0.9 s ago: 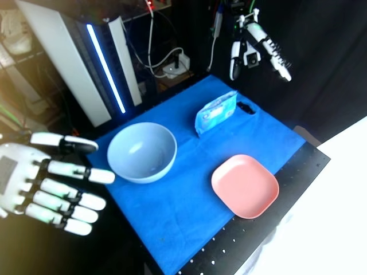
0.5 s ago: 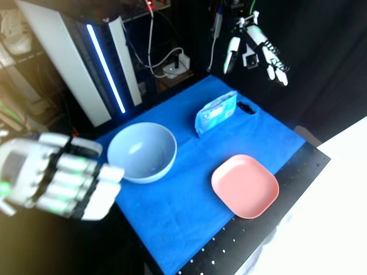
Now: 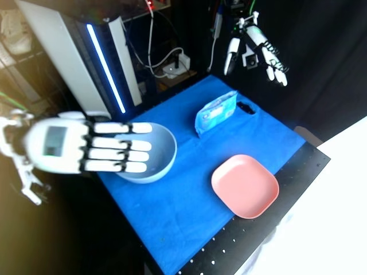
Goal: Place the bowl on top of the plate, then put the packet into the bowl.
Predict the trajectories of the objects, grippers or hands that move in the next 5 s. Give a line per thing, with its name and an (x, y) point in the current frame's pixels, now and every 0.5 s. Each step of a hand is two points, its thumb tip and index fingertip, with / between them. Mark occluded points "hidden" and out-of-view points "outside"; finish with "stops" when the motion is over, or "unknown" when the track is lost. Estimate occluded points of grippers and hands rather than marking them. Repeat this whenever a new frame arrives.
light blue bowl: (142, 152) (142, 152) (147, 153) (149, 159) (156, 164) (182, 160) (207, 156) (232, 169) (251, 183) (260, 182) (264, 183)
left robot hand: (109, 118)/(151, 128) (116, 132)/(162, 140) (119, 143)/(148, 151) (128, 144)/(152, 148) (140, 145)/(161, 146) (166, 144)/(189, 147) (192, 143)/(216, 148) (214, 151)/(234, 155) (231, 161)/(248, 163) (237, 160)/(257, 161) (237, 158)/(259, 161)
right robot hand: (226, 74)/(272, 79) (223, 70)/(270, 79) (224, 71)/(269, 80) (224, 71)/(268, 81) (224, 72)/(268, 81) (224, 71)/(269, 82) (225, 71)/(270, 82) (224, 73)/(269, 84) stops

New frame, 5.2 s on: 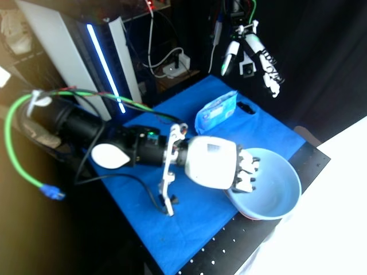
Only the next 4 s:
blue plastic packet: (216, 113) (216, 113) (216, 113) (224, 103) (231, 92) (246, 109) (266, 143) (264, 173) (263, 178)
left robot hand: (233, 157)/(256, 163) (228, 144)/(269, 150) (204, 111)/(256, 115) (178, 115)/(220, 124) (151, 119)/(185, 133) (142, 122)/(172, 138) (145, 124)/(175, 141) (146, 124)/(176, 142) (143, 126)/(171, 146)
right robot hand: (223, 74)/(268, 87) (222, 76)/(268, 86) (219, 86)/(274, 96) (226, 83)/(260, 95) (232, 79)/(246, 94) (243, 99)/(252, 117) (258, 133)/(272, 157) (249, 151)/(283, 186) (239, 125)/(292, 150)

